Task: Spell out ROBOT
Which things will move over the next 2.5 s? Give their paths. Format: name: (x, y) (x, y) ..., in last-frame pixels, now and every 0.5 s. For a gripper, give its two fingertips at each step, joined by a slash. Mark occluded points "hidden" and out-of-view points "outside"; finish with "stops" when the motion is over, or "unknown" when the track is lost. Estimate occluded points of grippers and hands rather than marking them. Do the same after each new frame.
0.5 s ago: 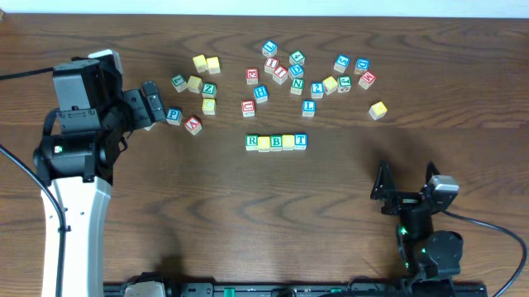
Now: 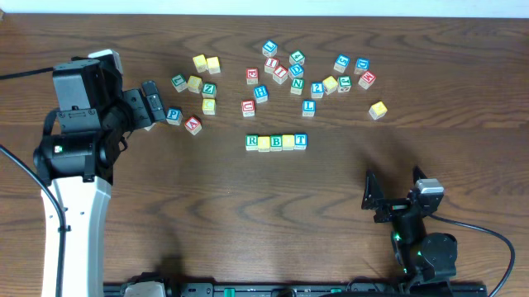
robot's left gripper: (110, 102)/(157, 91) (105, 104)/(153, 93) (121, 172)/(164, 163) (118, 175)/(162, 165) stops

